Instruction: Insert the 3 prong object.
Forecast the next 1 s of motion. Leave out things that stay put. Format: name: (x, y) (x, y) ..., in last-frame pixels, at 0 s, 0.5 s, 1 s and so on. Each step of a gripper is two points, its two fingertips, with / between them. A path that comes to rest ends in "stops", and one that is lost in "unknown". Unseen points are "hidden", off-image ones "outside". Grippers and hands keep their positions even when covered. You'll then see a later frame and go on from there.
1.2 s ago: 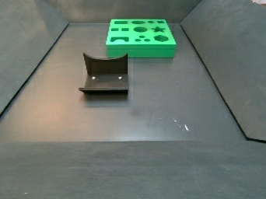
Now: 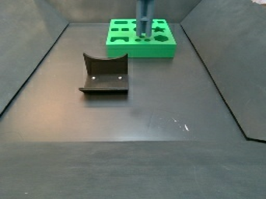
blue-gray three-prong peg: (145, 15) (144, 18) (143, 21)
robot gripper: outside (134, 3)/(155, 2) (132, 10)/(153, 9)

